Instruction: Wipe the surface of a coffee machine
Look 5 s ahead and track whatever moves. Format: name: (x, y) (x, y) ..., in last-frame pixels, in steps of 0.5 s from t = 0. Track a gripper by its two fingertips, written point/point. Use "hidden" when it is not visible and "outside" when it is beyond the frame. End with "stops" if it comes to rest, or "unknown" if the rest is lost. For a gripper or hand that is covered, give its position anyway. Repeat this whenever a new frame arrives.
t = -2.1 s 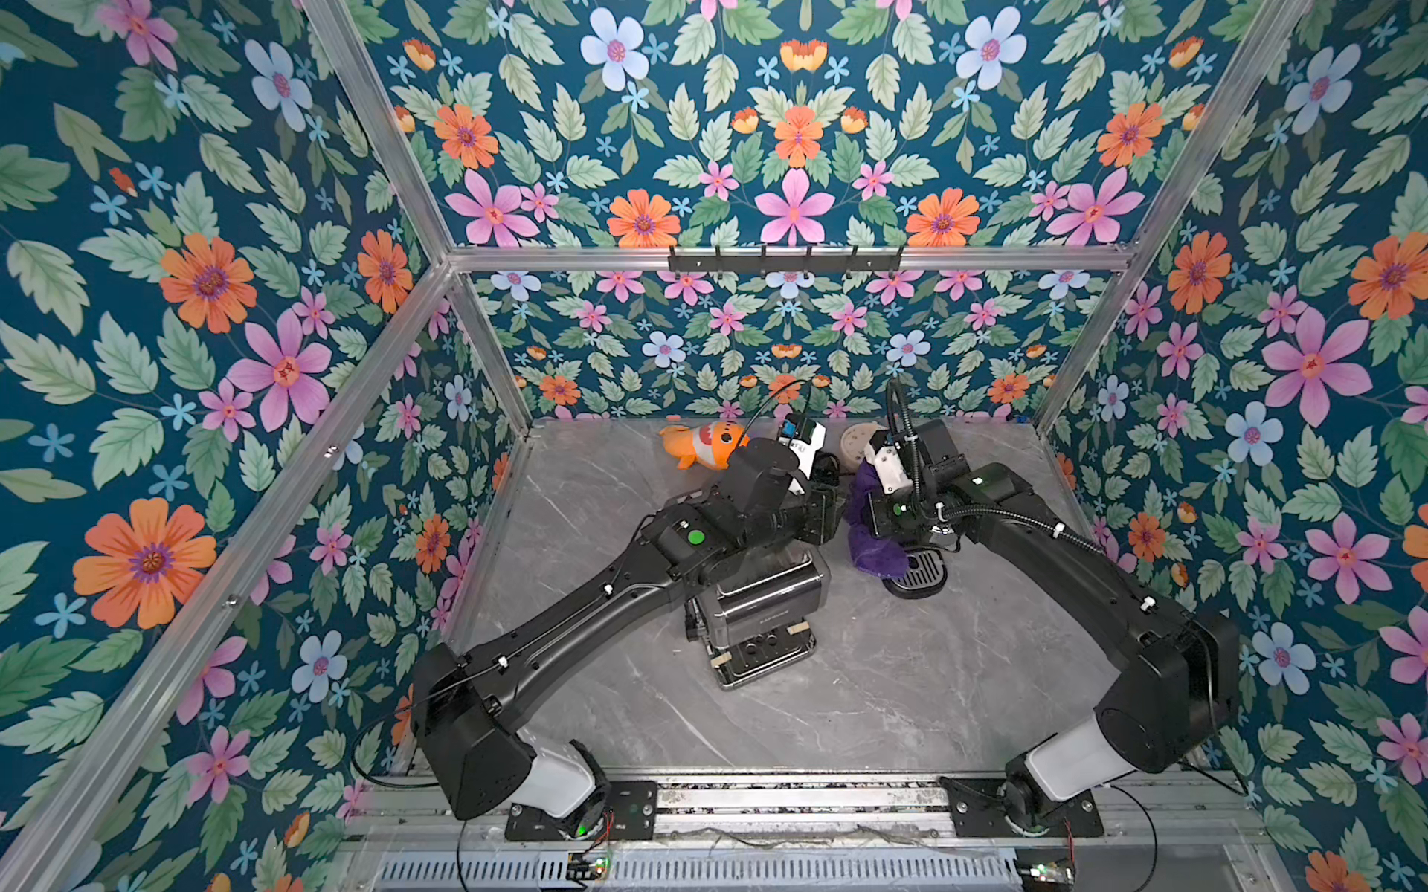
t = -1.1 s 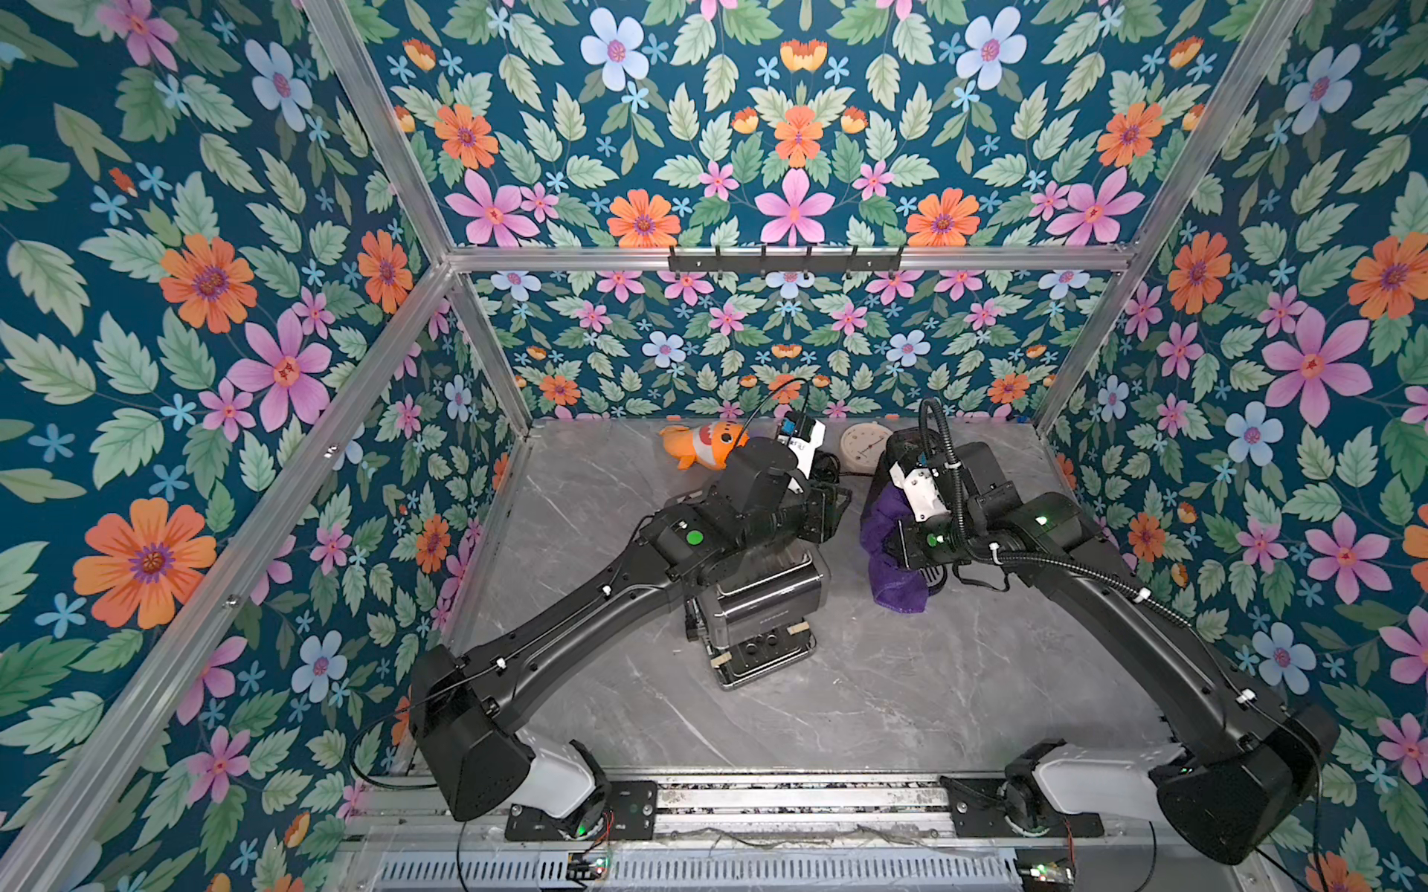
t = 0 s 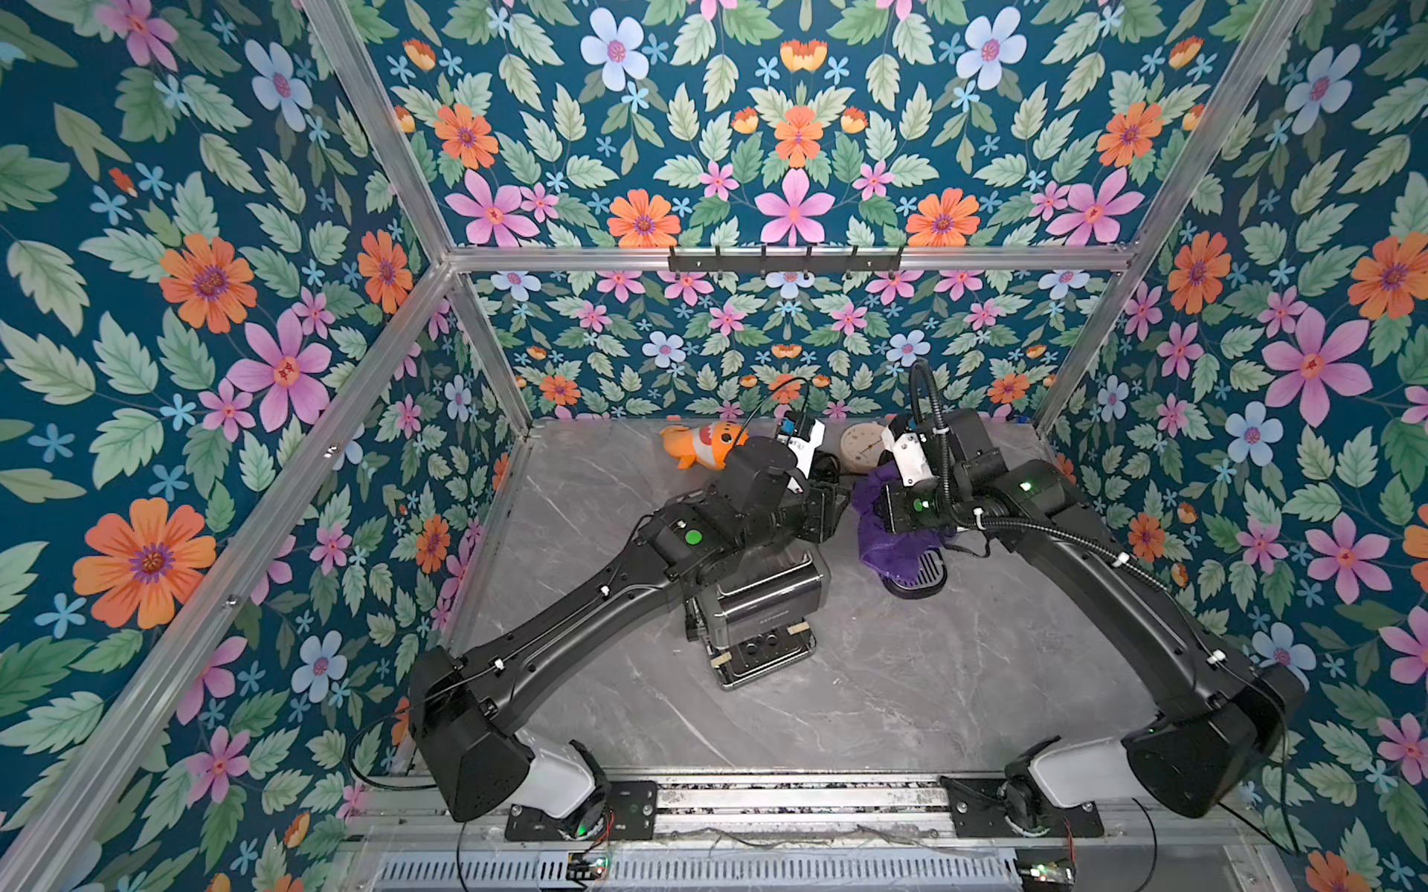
purple cloth: (890, 526) (893, 501) (897, 524) (891, 547) (868, 484) (866, 521) (858, 536) (852, 537) (850, 517) (870, 474) (897, 518)
robot's left gripper: (821, 488)/(849, 494) (824, 481)/(852, 488) (848, 464)/(876, 472) (856, 470)/(883, 479) (812, 468)/(841, 475) (789, 472)/(819, 479) (789, 469)/(819, 476) (785, 477)/(815, 483) (786, 459)/(816, 465) (763, 473)/(794, 478) (774, 475)/(804, 479)
robot's right gripper: (877, 506)/(882, 505) (881, 475)/(886, 474) (886, 498)/(891, 497) (879, 532)/(884, 531) (848, 462)/(852, 461) (845, 501)/(849, 499) (836, 516)/(840, 514) (836, 533)/(840, 532) (834, 494)/(838, 492) (862, 453)/(867, 451) (909, 508)/(914, 507)

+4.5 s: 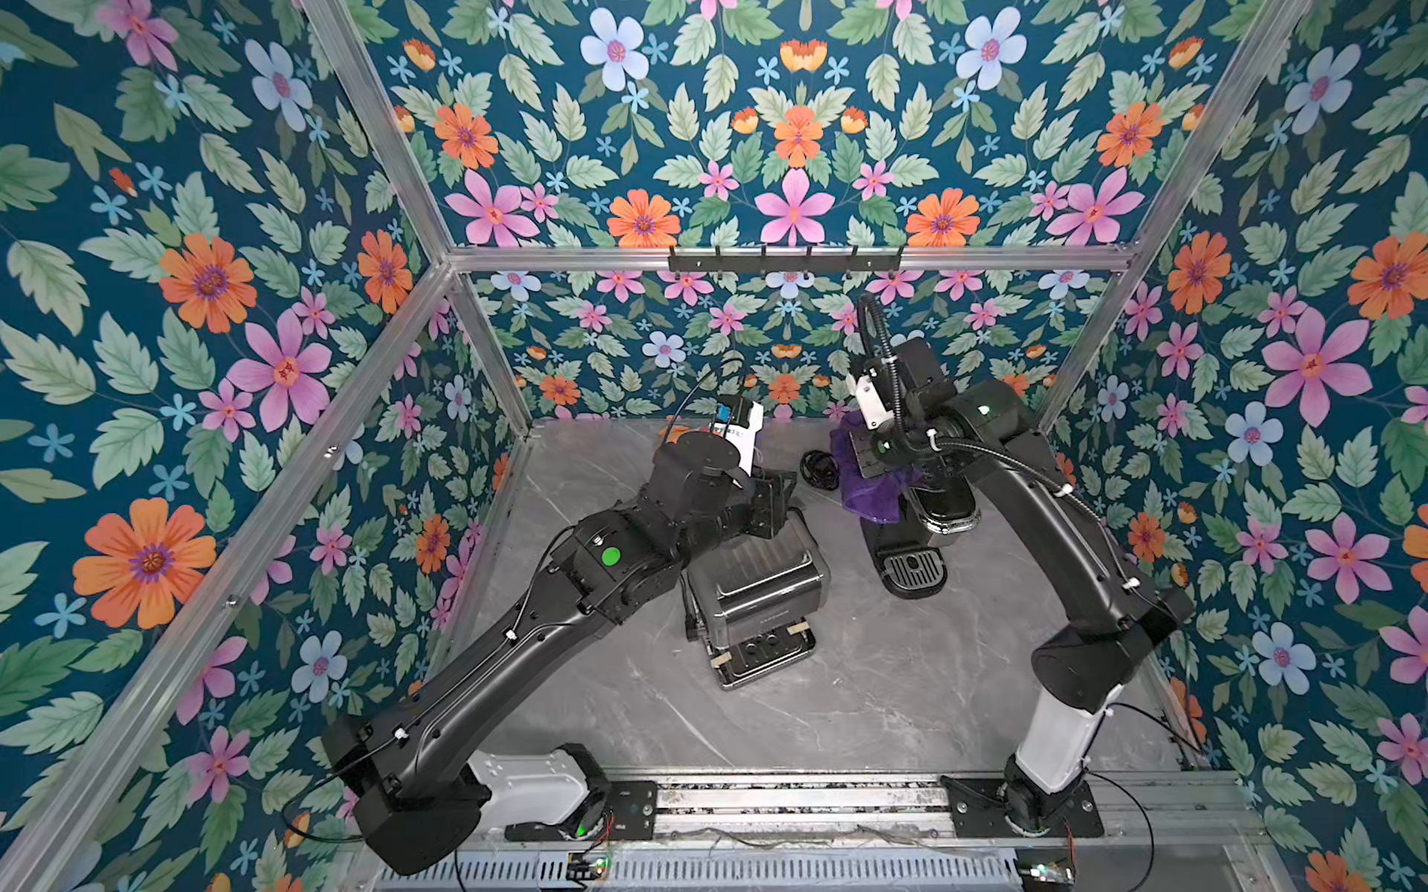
purple cloth: (868, 471) (895, 515) (922, 559) (952, 560) (982, 571) (990, 558) (993, 560) (987, 560) (1004, 545) (1005, 506) (994, 506)
robot's left gripper: (763, 472)/(794, 478) (773, 474)/(804, 479) (793, 475)/(822, 480) (821, 465)/(849, 470) (866, 455)/(893, 460) (891, 463)/(917, 468) (893, 460)/(919, 466) (892, 467)/(917, 474) stops
robot's right gripper: (859, 452)/(864, 450) (908, 502)/(914, 501) (919, 556)/(924, 555) (958, 538)/(963, 539) (983, 552)/(986, 555) (994, 534)/(997, 537) (998, 539)/(1001, 542) (989, 536)/(991, 539) (1010, 522)/(1013, 526) (1012, 483)/(1014, 487) (995, 487)/(997, 490)

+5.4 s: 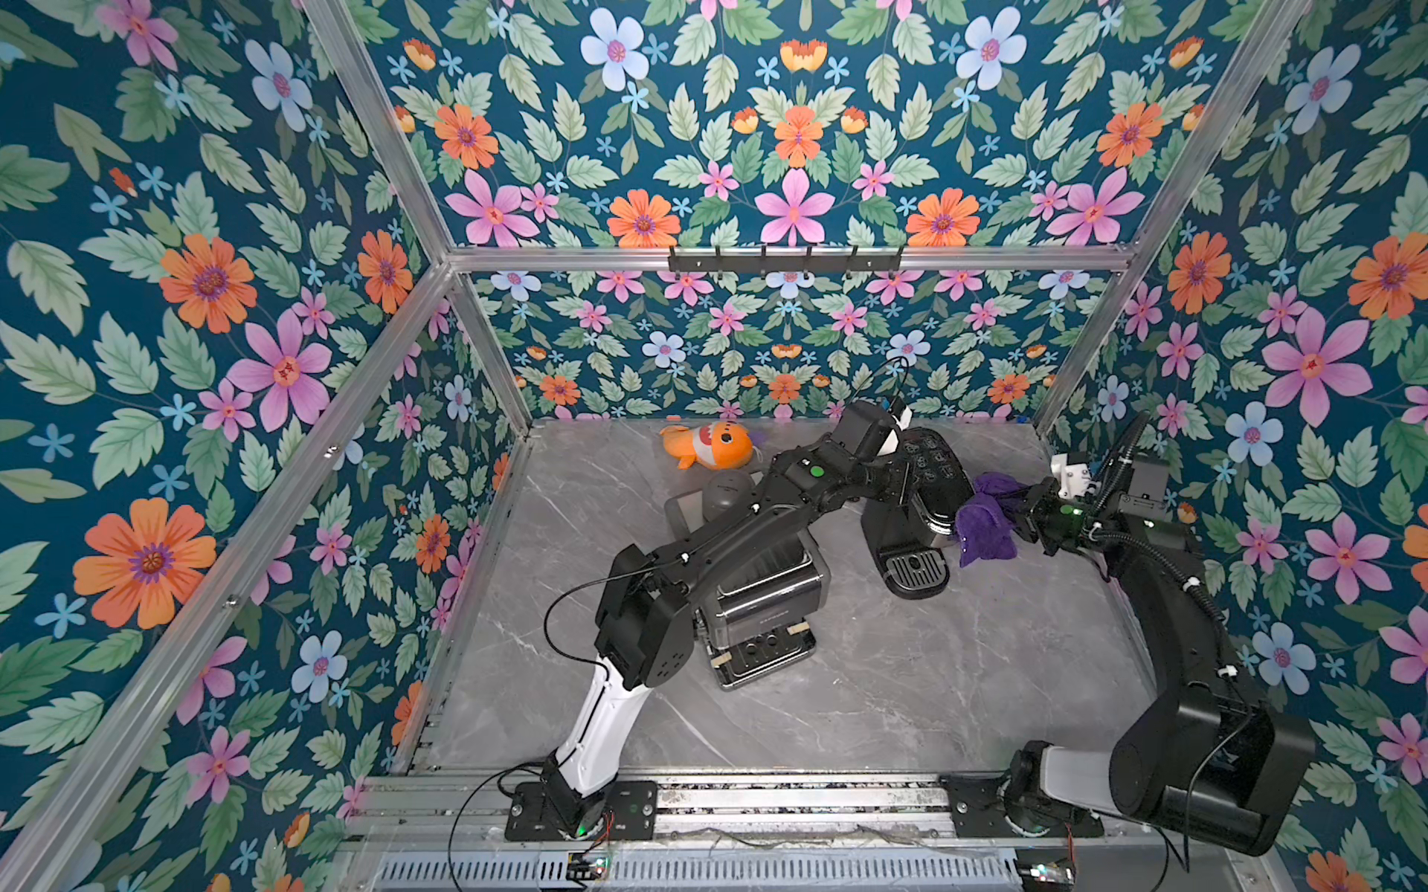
purple cloth: (988, 517) (982, 535) (993, 537) (995, 490) (955, 498) (920, 524) (919, 573) (912, 597) (934, 665) (934, 640) (942, 640)
robot's left gripper: (898, 472)/(922, 477) (897, 473)/(921, 478) (896, 472)/(920, 477) (891, 474)/(915, 479) (888, 464)/(911, 468) (854, 451)/(881, 456) (762, 478)/(792, 483) (670, 518)/(702, 516) (604, 550)/(634, 539) (592, 556)/(617, 542) (566, 553)/(591, 537)
robot's right gripper: (988, 499)/(990, 502) (985, 511)/(986, 515) (992, 520)/(993, 523) (1005, 467)/(1007, 471) (963, 458)/(966, 461) (909, 507)/(912, 508) (915, 575)/(919, 576) (904, 595)/(908, 595) (927, 653)/(949, 659) (934, 596)/(990, 620) (960, 586)/(1019, 610)

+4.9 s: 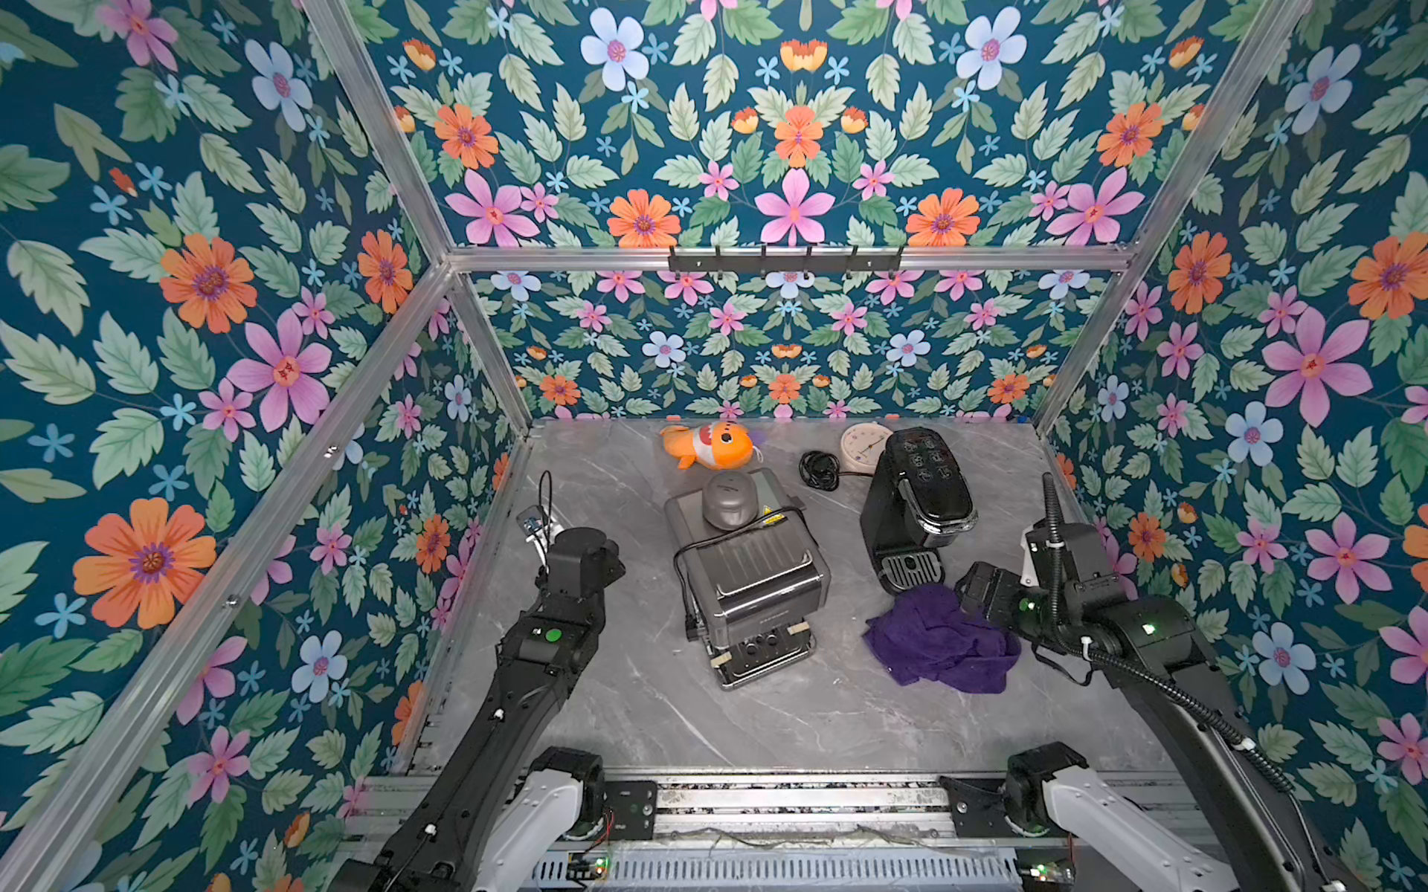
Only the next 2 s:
robot's left gripper: (570, 553)/(594, 537) (532, 576)/(558, 558) (550, 560)/(581, 549) (554, 543)/(607, 531) (554, 544)/(608, 533)
robot's right gripper: (957, 588)/(1016, 612) (1036, 575)/(1091, 612) (994, 576)/(1043, 598) (957, 542)/(1006, 549) (961, 544)/(1012, 553)

